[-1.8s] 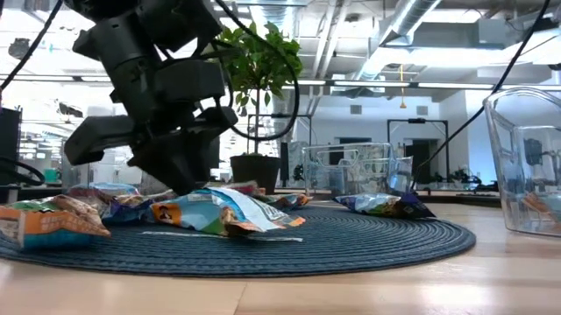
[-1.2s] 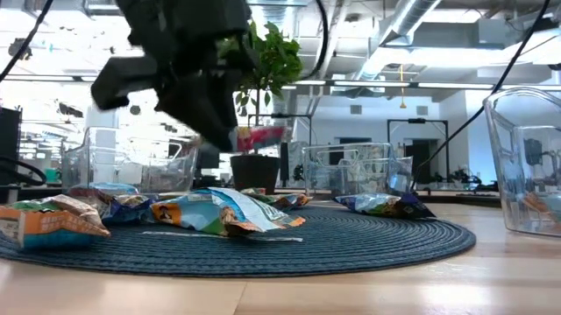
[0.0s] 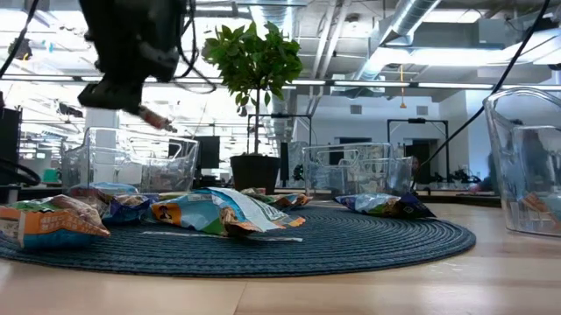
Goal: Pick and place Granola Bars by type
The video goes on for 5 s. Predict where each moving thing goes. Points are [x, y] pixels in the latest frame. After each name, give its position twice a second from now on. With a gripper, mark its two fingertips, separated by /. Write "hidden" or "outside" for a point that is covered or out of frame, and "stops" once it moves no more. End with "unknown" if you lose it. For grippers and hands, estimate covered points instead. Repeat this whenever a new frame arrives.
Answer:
red granola bar: [140, 112] [129, 140] [123, 191] stops
purple snack bag: [385, 206] [385, 206] [385, 206] [385, 206] [385, 206] [385, 206] [380, 203] [379, 202] [382, 203] [373, 191] [354, 135]
red granola bar: [175, 198] [175, 198] [175, 198] [175, 198] [175, 198] [175, 198] [175, 198] [180, 198] [187, 197] stops
light blue and orange snack bag: [226, 212] [226, 212] [226, 212] [226, 212] [226, 212] [226, 212] [226, 212] [233, 212] [243, 212] [250, 212] [250, 212]
green and orange snack bag: [49, 223] [49, 223] [49, 223] [49, 223] [49, 223] [49, 223] [49, 223] [63, 223] [87, 223] [102, 223] [102, 223]
purple snack bag: [114, 205] [114, 205] [114, 205] [114, 205] [114, 205] [114, 205] [114, 205] [122, 205] [136, 205] [144, 206] [144, 206]
round blue placemat: [224, 237] [224, 237] [224, 237] [224, 237] [224, 237] [224, 237] [224, 237] [231, 237] [241, 236] [247, 236] [247, 236]
robot's left gripper: [136, 109]/[134, 113] [126, 133]/[123, 139] [131, 125]/[125, 136] [147, 66]/[141, 70] [111, 26]/[90, 24] [101, 15]/[80, 16] stops
robot's right gripper: outside outside outside [323, 106]/[333, 108] [340, 130]/[351, 131] [360, 171]/[377, 168] [362, 198]/[380, 193] [375, 216]/[393, 209] [380, 215]/[389, 211] [372, 207]/[378, 205] [345, 131]/[349, 131]

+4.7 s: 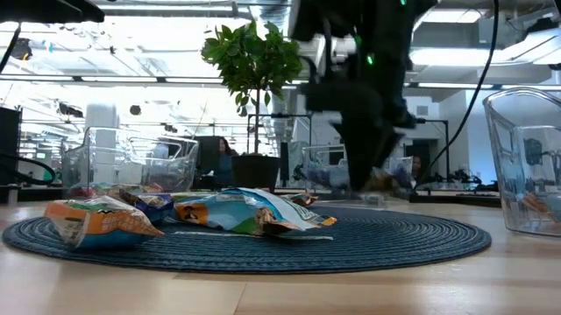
purple snack bag: [361, 179] [349, 106] [351, 99] [352, 115] [357, 150] [352, 195] stops
robot's left gripper: [101, 16]/[79, 18] [101, 17]/[79, 19] [101, 18]/[79, 21] [100, 24]/[79, 27] [101, 24]/[79, 28] [101, 24]/[79, 27] [99, 32]/[74, 33] [121, 71]/[78, 76] [116, 128]/[48, 130] [135, 169]/[73, 181] [202, 144]/[189, 158]
robot's right gripper: [352, 184]/[357, 184] [349, 105]/[353, 103] [355, 106]/[359, 102] [355, 121]/[360, 118] [350, 129]/[358, 126] [347, 122]/[360, 116] [354, 59]/[360, 58] outside outside/[420, 13] [421, 7]/[409, 25] [382, 53]/[380, 62]

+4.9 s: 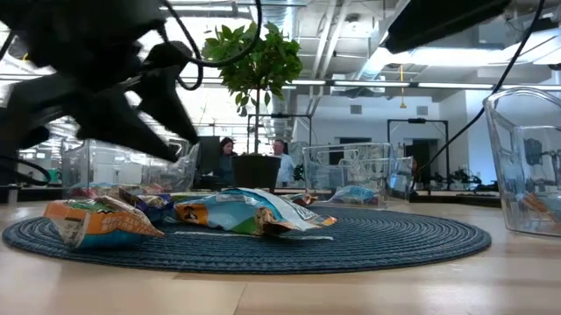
red granola bar: [191, 197] [191, 197] [191, 197] [194, 197] [199, 196] [202, 196] [211, 184] [210, 143] [167, 105] [130, 109] [119, 134]
robot's left gripper: [198, 141]/[179, 158] [215, 166]/[209, 174] [217, 177]/[209, 183] [211, 200]/[200, 209] [219, 195]/[213, 202] [218, 197]/[215, 199] [227, 188]/[225, 190] [232, 143]/[229, 145] [170, 98]/[167, 101] [141, 115]/[139, 119] [132, 125]/[130, 131]
robot's right gripper: [390, 45]/[386, 55] [370, 56]/[371, 65] [371, 55]/[372, 64] [369, 52]/[369, 61] [369, 52]/[369, 61] [369, 52]/[369, 61] [371, 56]/[371, 64] [371, 56]/[371, 64] [371, 56]/[371, 64] [369, 68]/[370, 74] [292, 139]/[299, 143]

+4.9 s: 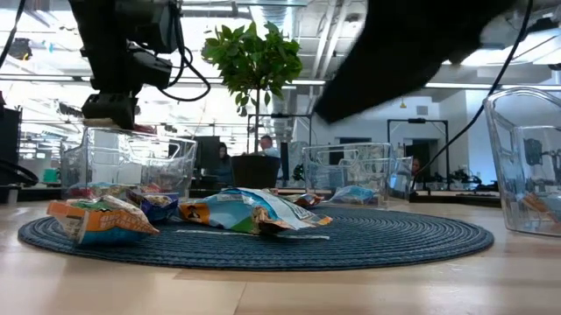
red granola bar: [120, 126] [114, 189] stops
light blue and orange snack bag: [252, 212] [252, 212] [252, 212] [254, 211] [246, 197] [288, 120] [460, 27] [556, 60] hidden hidden [548, 201]
green and orange snack bag: [282, 200] [282, 200] [282, 200] hidden hidden [270, 201] stops
green and orange snack bag: [102, 220] [102, 220] [102, 220] [118, 219] [130, 217] stops
purple snack bag: [150, 206] [150, 206] [150, 206] [153, 205] [159, 204] [165, 204] stops
robot's left gripper: [131, 125]/[130, 130] [131, 121]/[127, 135] [133, 109]/[130, 123] [129, 67]/[127, 70] outside outside outside outside [112, 9]/[104, 15] [118, 56]/[102, 67] [121, 45]/[100, 57]
robot's right gripper: [312, 126]/[318, 130] [232, 129]/[249, 142] [210, 161]/[233, 169] [228, 223]/[248, 217] [238, 217]/[243, 215] [244, 125]/[246, 125] [450, 42]/[450, 44] outside outside outside [342, 21]/[353, 31]

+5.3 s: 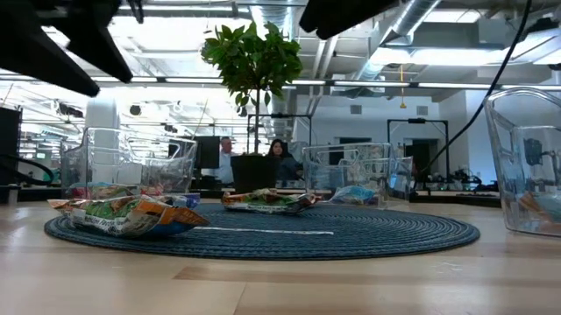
red granola bar: hidden hidden hidden hidden hidden hidden hidden [251, 143] [210, 77] [165, 88] [145, 134]
green and orange snack bag: [130, 216] [130, 216] [130, 216] [130, 216] [131, 216] [136, 214] [141, 212] stops
robot's left gripper: [131, 81]/[100, 95] [200, 80]/[179, 91] [253, 128]/[236, 141] [268, 174]/[249, 190] [270, 192]/[249, 202] [273, 196]/[254, 206] [263, 198]/[260, 199] [264, 153]/[261, 155] [199, 73]/[197, 74] [169, 84]/[167, 84] [120, 139]/[117, 140]
robot's right gripper: [305, 32]/[318, 39] [322, 84]/[335, 84] [331, 100]/[342, 97] [333, 100]/[343, 97] [334, 99]/[343, 97] [336, 99]/[345, 97] [337, 101]/[346, 99] [338, 101]/[346, 99] [337, 101]/[346, 100] [339, 103]/[346, 103] [341, 105]/[348, 105]

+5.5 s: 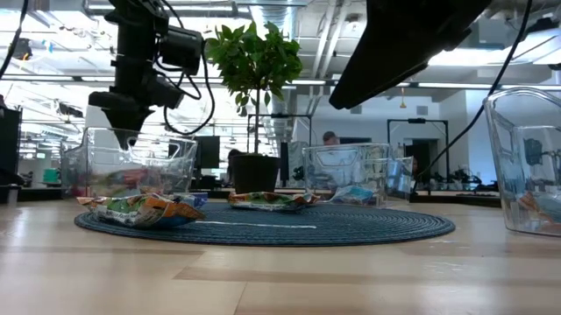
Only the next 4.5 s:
green and orange snack bag: [273, 201] [273, 201] [273, 201] [273, 201] [272, 201] [269, 200] [261, 185] [264, 158] [329, 106] [443, 2]
robot's left gripper: [131, 144]/[125, 147] [144, 116]/[137, 119] outside [129, 9]/outside [131, 10]/outside [133, 4]/outside [133, 5]/outside [132, 13]/[117, 1] stops
robot's right gripper: [333, 106]/[342, 107] [322, 111]/[333, 110] [258, 97]/[271, 99] [245, 170]/[258, 166] [245, 213]/[258, 207] [253, 210]/[259, 207] [239, 190]/[243, 189] [237, 157]/[240, 156] [286, 122]/[288, 122] [421, 1]/[421, 4]

